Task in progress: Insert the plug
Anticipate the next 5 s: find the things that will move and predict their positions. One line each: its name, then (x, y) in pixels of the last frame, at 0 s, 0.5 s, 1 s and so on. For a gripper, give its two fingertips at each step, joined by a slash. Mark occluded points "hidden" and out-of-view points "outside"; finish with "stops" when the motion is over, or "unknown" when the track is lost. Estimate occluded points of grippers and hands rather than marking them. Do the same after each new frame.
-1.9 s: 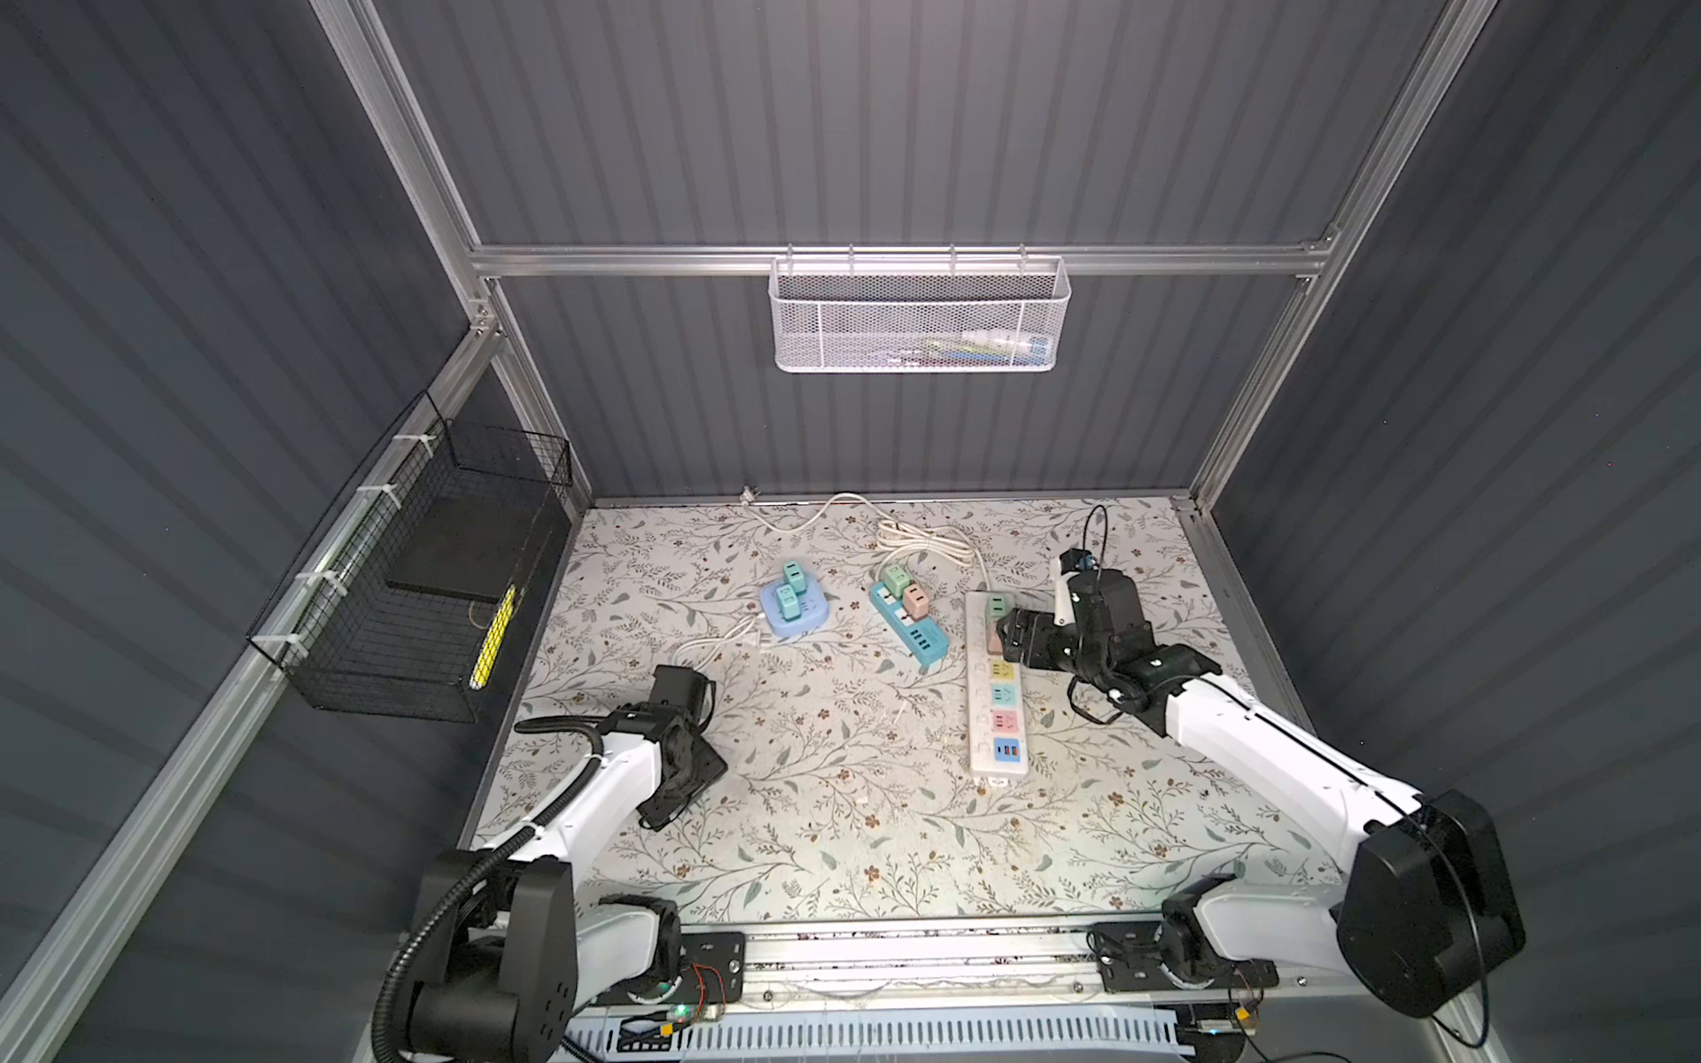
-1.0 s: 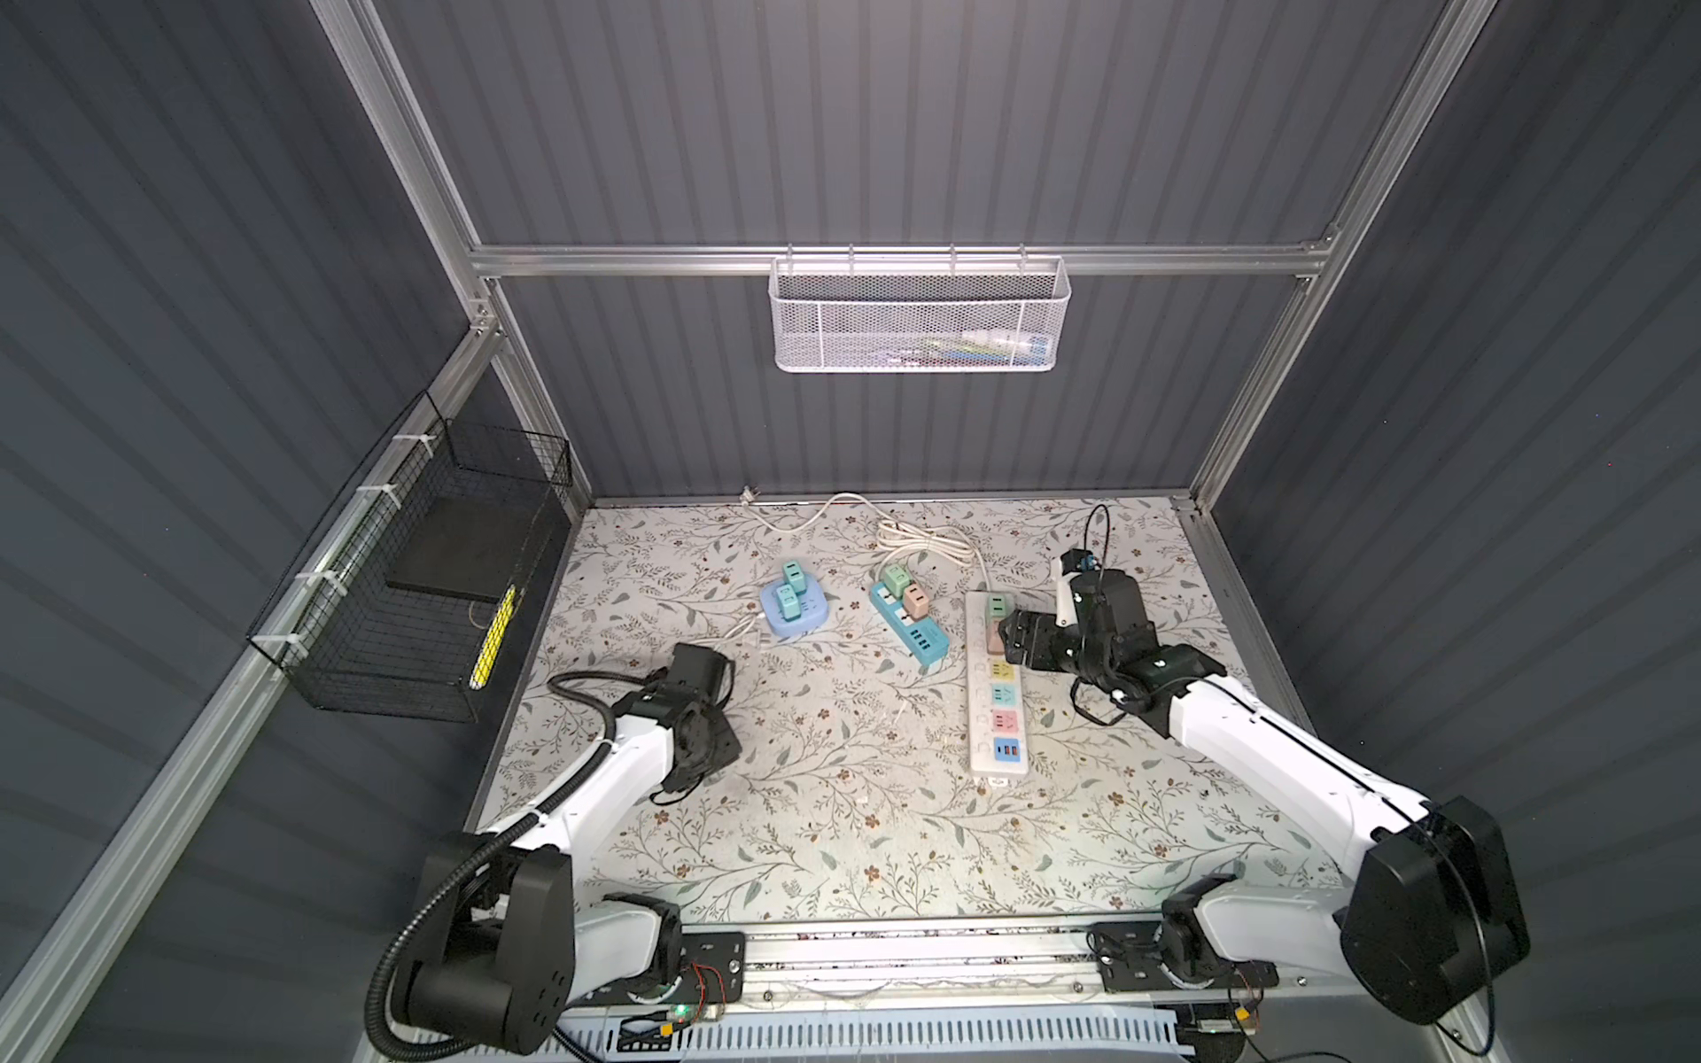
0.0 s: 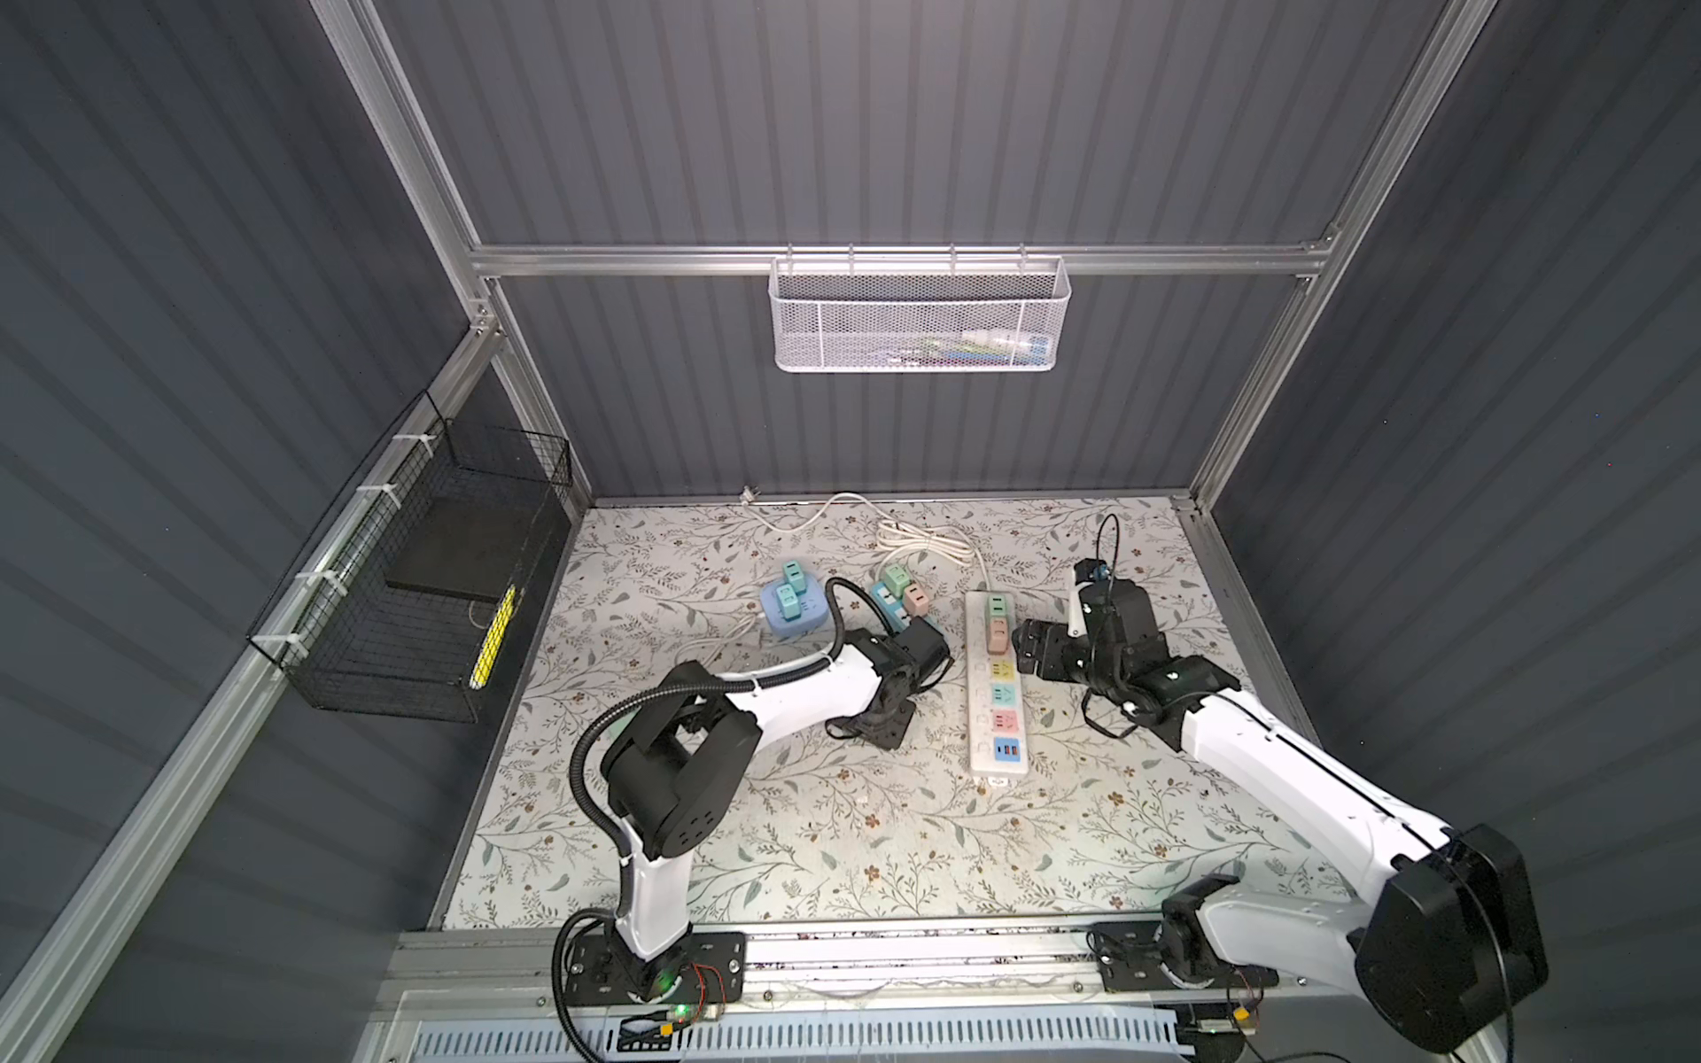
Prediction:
left gripper: (888, 749)/(864, 739) (889, 754)/(865, 742) (890, 758)/(866, 745) (887, 759)/(863, 746) (881, 757)/(857, 743) (874, 755)/(850, 741) (874, 744)/(853, 731) (928, 672)/(912, 654) (935, 670)/(915, 652) (917, 668)/(878, 654) (883, 665)/(814, 659)
right gripper: (1015, 630)/(1018, 664) (1015, 630)/(1018, 664) (1015, 630)/(1018, 664) (1016, 630)/(1019, 665) (1017, 631)/(1020, 666) (1018, 632)/(1021, 667) (1018, 635)/(1021, 670) (970, 630)/(997, 664) (936, 639)/(955, 664) (941, 642)/(954, 666) (971, 641)/(979, 668)

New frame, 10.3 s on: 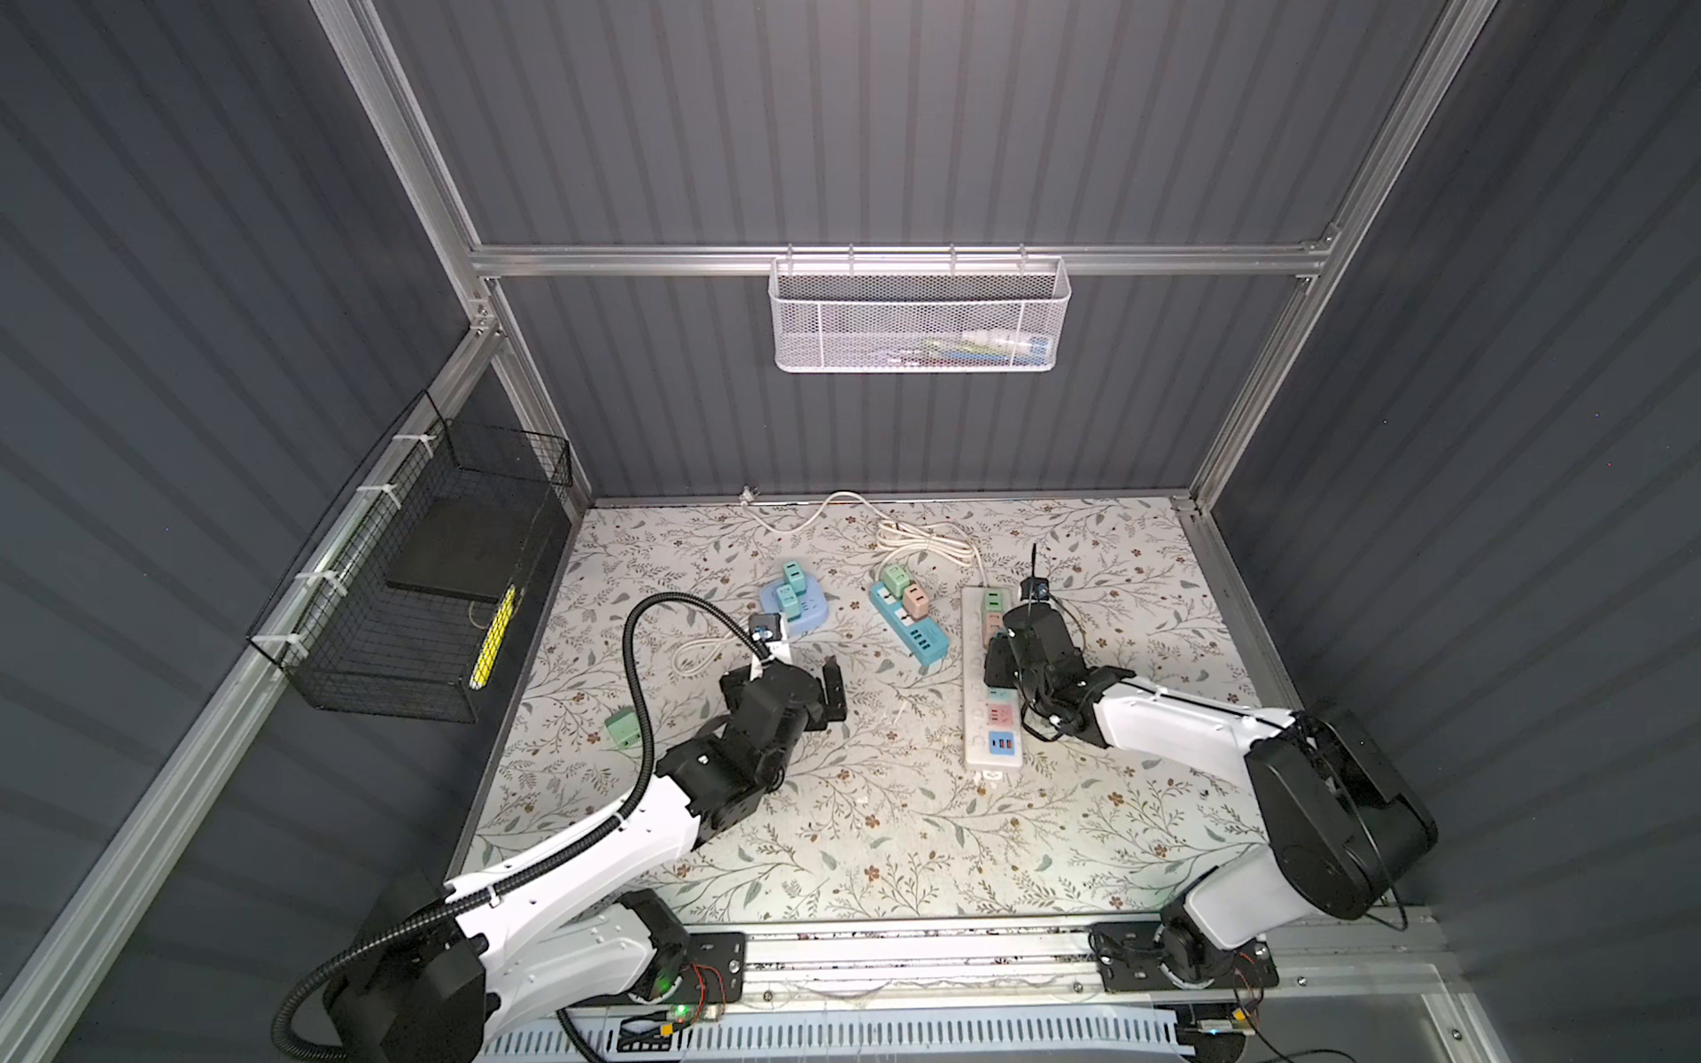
left gripper: (832, 659)/(728, 672) (830, 657)/(727, 672) (827, 659)/(725, 676) (824, 662)/(723, 680) (827, 660)/(725, 677) (829, 659)/(726, 675) (769, 672)/(708, 675) (680, 706)/(649, 710) (652, 724)/(624, 718) (647, 729)/(623, 719) (666, 735)/(644, 724)
right gripper: (989, 651)/(989, 680) (980, 653)/(980, 680) (974, 654)/(974, 680) (975, 639)/(975, 668) (989, 620)/(989, 652) stops

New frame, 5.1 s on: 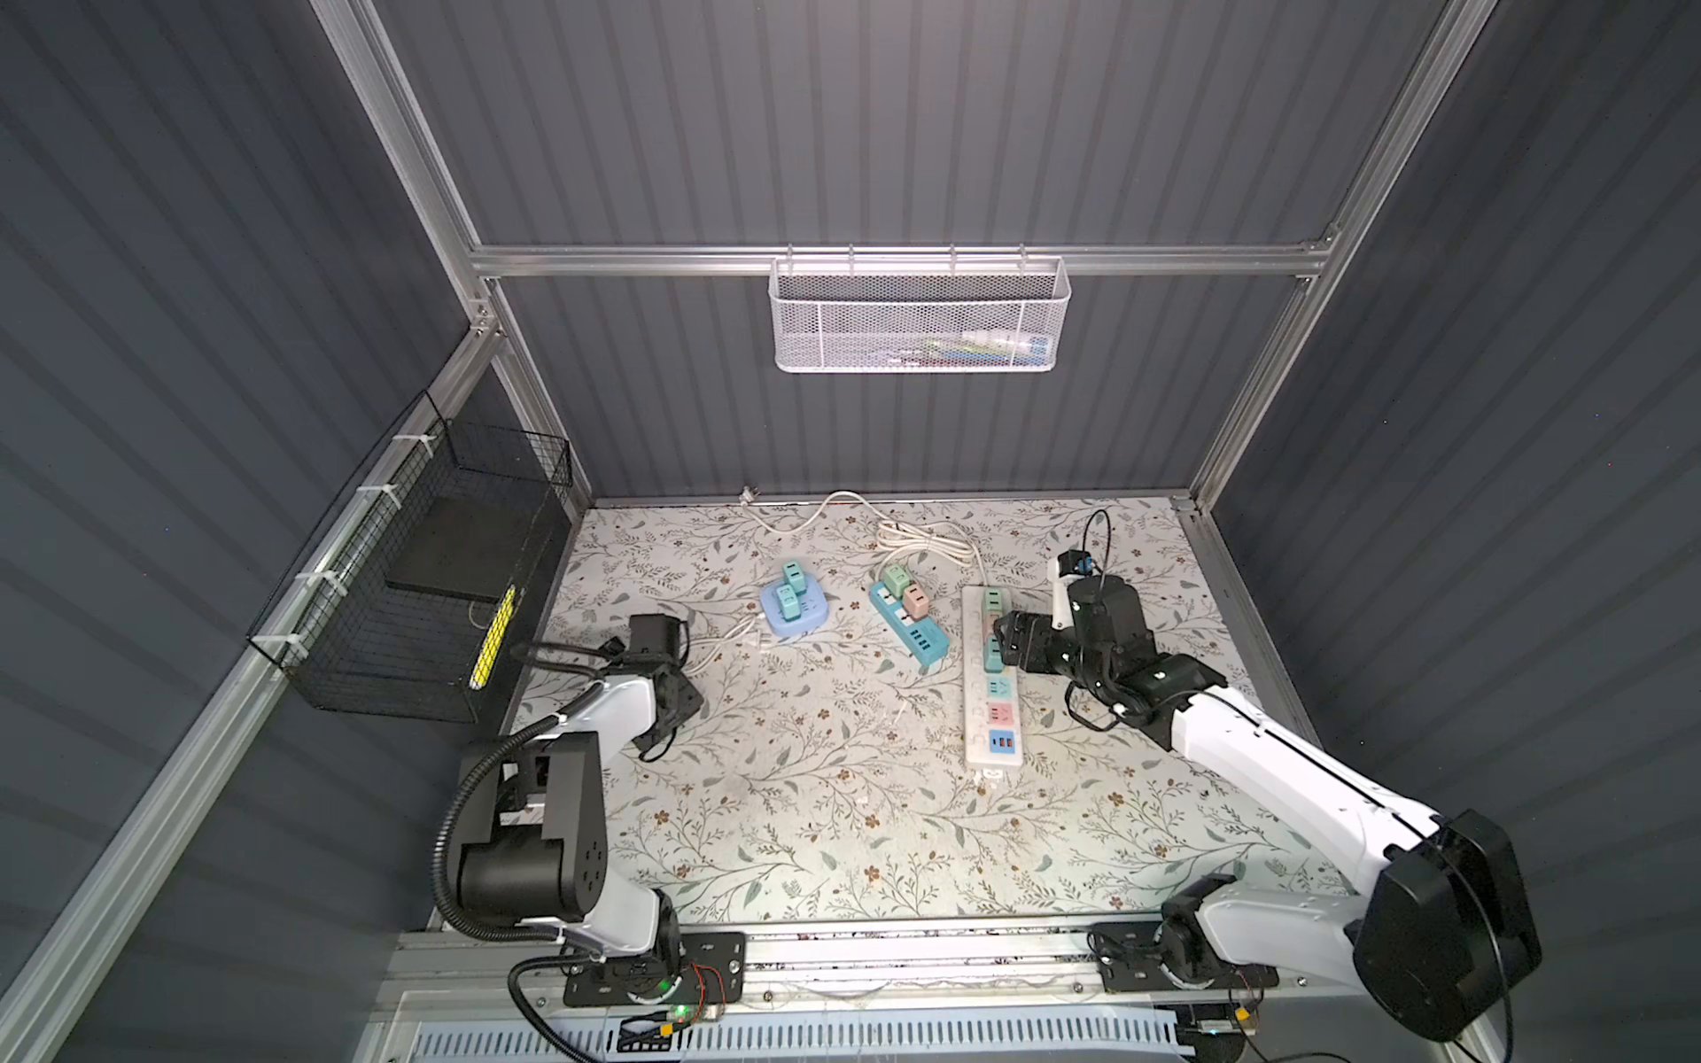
left gripper: (670, 736)/(648, 725) (752, 742)/(729, 731) (833, 748)/(810, 736) (881, 751)/(857, 737) (877, 747)/(854, 733) (873, 743)/(852, 730) (901, 686)/(880, 669) (900, 670)/(880, 655) (868, 736)/(844, 728) (864, 766)/(836, 759) (887, 759)/(857, 754)
right gripper: (994, 625)/(1002, 659) (995, 627)/(1003, 660) (996, 629)/(1004, 661) (996, 629)/(1004, 662) (995, 628)/(1003, 662) (994, 628)/(1002, 662) (970, 627)/(991, 664) (953, 628)/(979, 665) (961, 631)/(984, 668) stops

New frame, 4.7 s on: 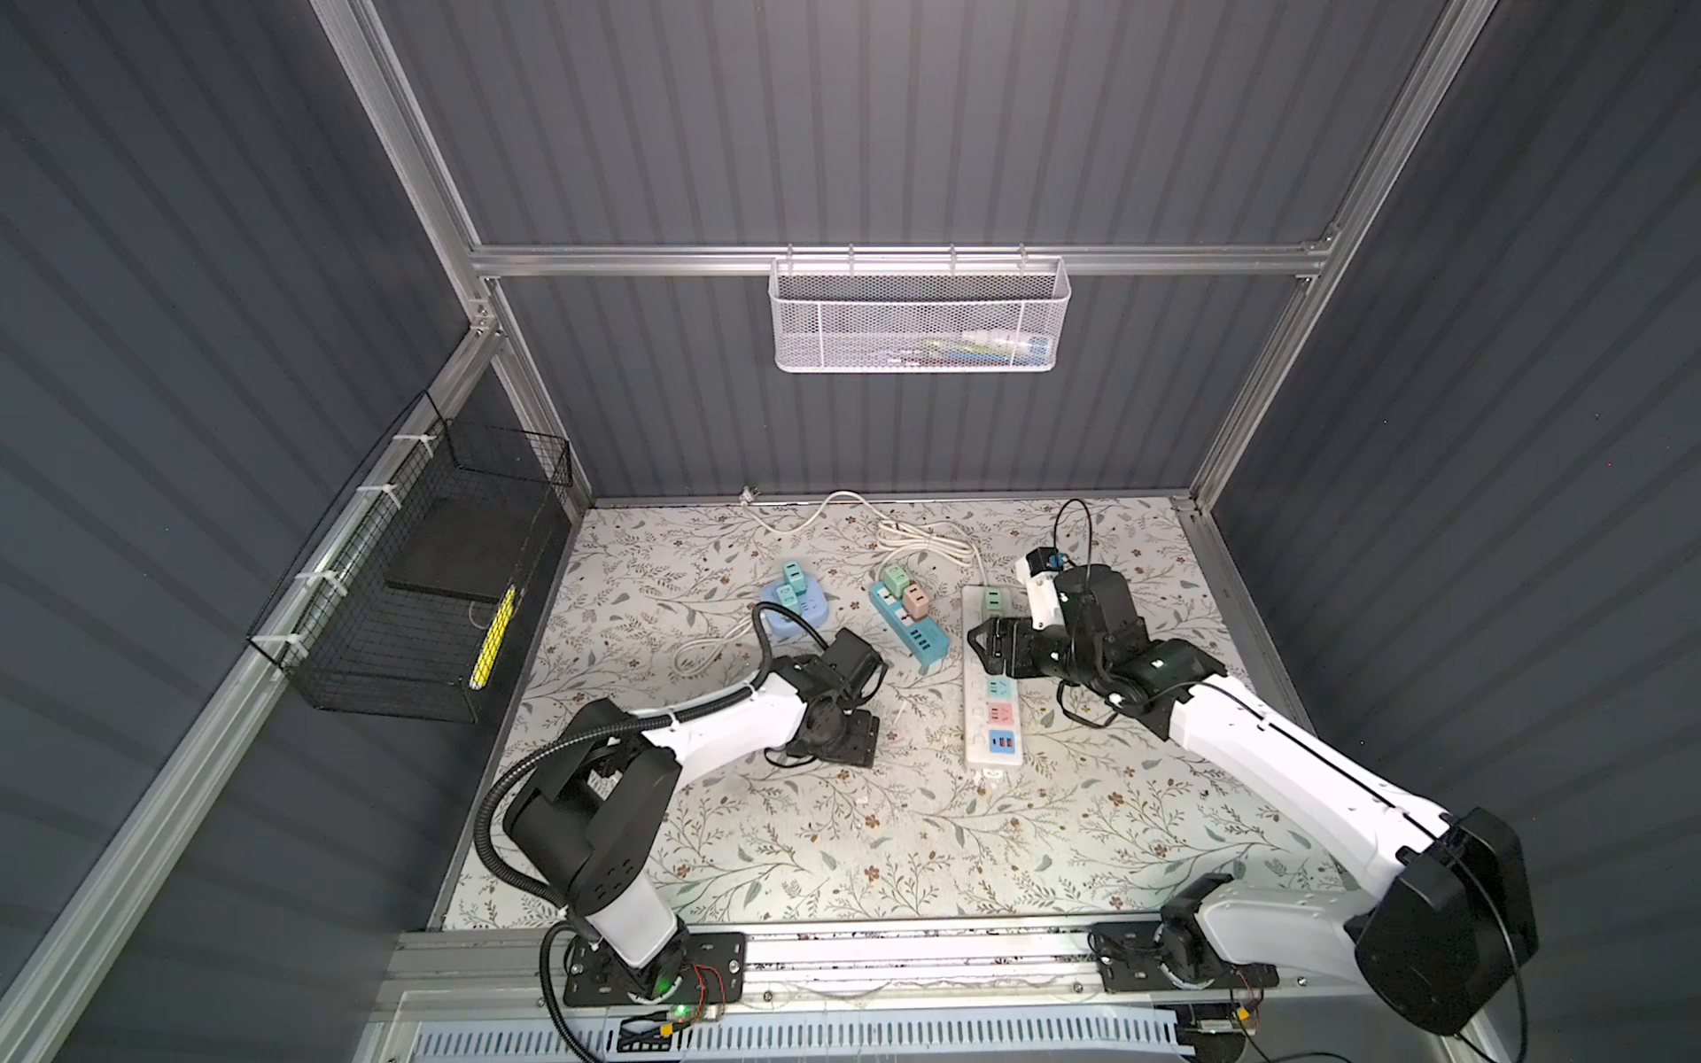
green plug: hidden hidden hidden (848, 718) hidden hidden (928, 686) (940, 669) (946, 662) (950, 655) (977, 670)
left gripper: (869, 768)/(840, 760) (899, 750)/(868, 744) (901, 719)/(870, 714) (868, 714)/(839, 705) (855, 745)/(829, 731) (858, 747)/(835, 731) (916, 708)/(899, 690) (949, 682)/(929, 663) (956, 678)/(933, 659) (959, 676)/(920, 651) (897, 674)/(828, 672)

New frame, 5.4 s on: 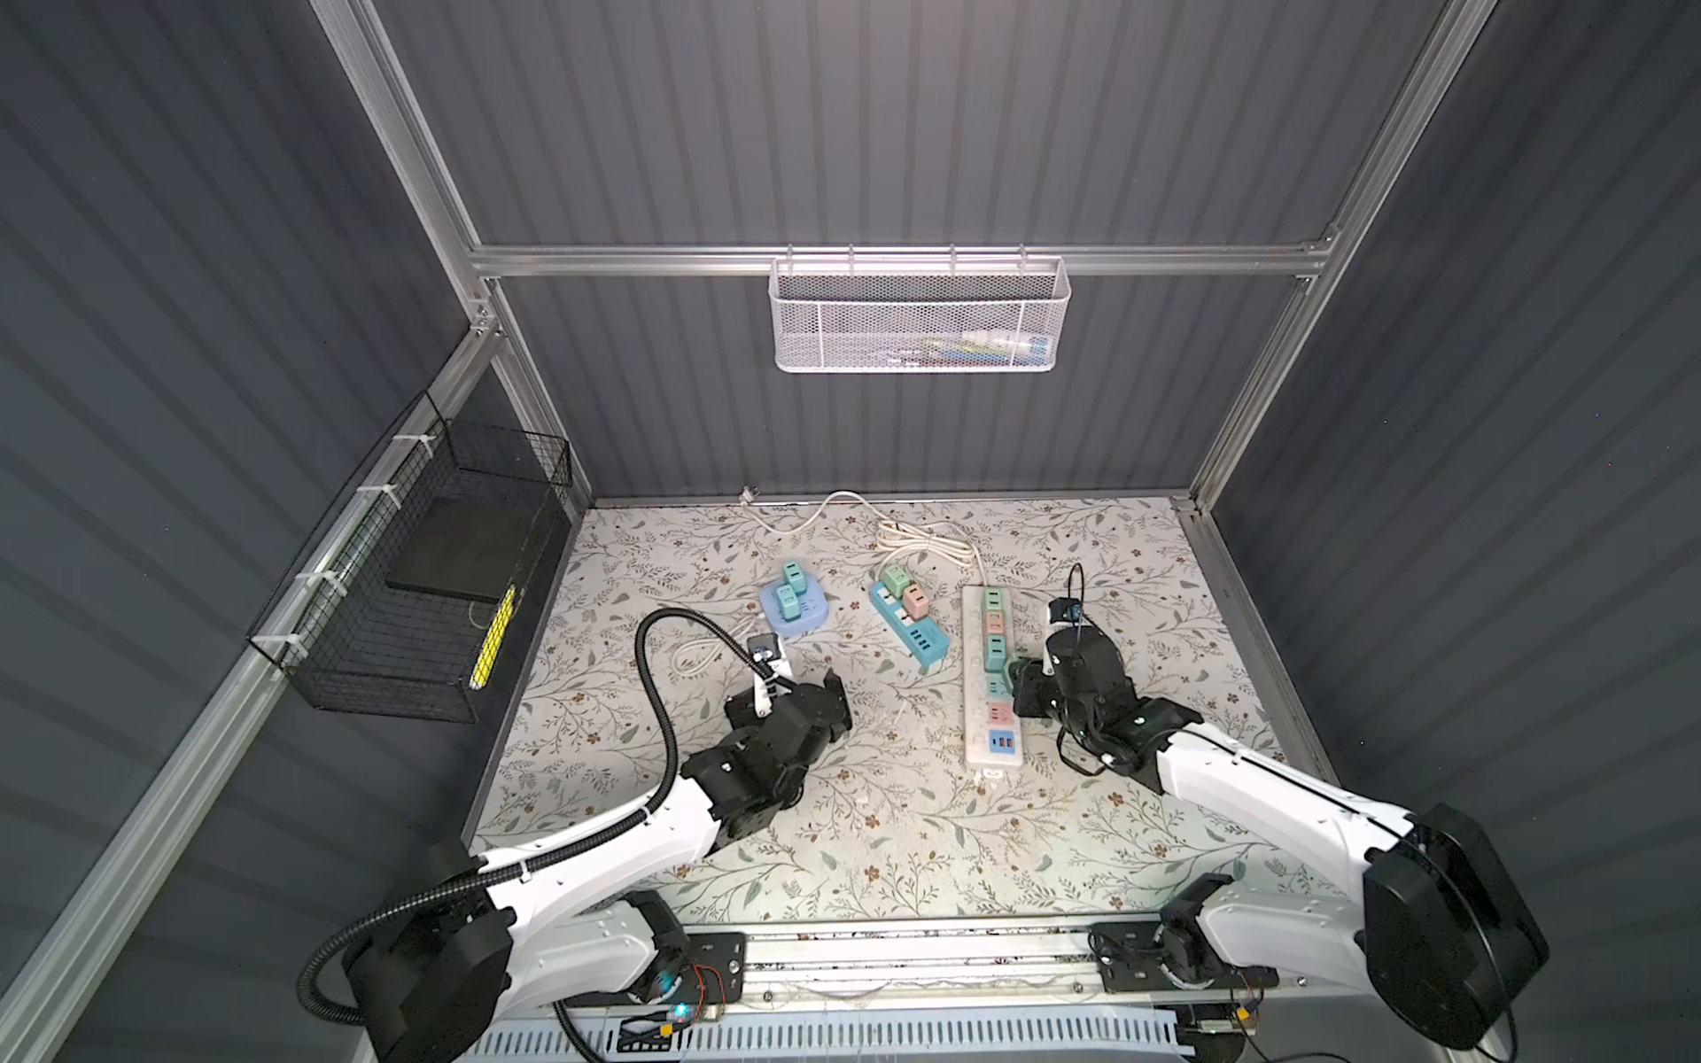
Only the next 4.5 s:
left gripper: (835, 672)/(739, 696) (816, 678)/(720, 707) (795, 667)/(696, 710) stops
right gripper: (1010, 672)/(1015, 704) (999, 678)/(999, 710) (994, 686)/(994, 715) (994, 686)/(994, 715) (988, 688)/(988, 717) (986, 686)/(986, 714) (986, 684)/(986, 711) (980, 685)/(980, 712) stops

